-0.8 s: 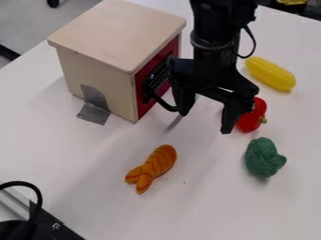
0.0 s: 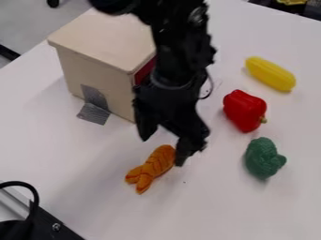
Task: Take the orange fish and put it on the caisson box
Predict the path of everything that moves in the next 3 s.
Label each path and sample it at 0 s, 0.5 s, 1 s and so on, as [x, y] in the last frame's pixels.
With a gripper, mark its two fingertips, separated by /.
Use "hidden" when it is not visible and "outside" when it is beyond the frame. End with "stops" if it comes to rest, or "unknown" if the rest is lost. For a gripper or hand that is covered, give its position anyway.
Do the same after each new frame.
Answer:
orange plush fish: [153, 167] [151, 169] [150, 169] [144, 125] [130, 66] [114, 28] [113, 37]
black robot gripper: [144, 140]/[179, 165] [139, 163]/[172, 187] [144, 163]/[166, 180] [141, 121]/[161, 134] [127, 65]/[147, 75] [108, 29]/[128, 37] [101, 36]/[129, 46]

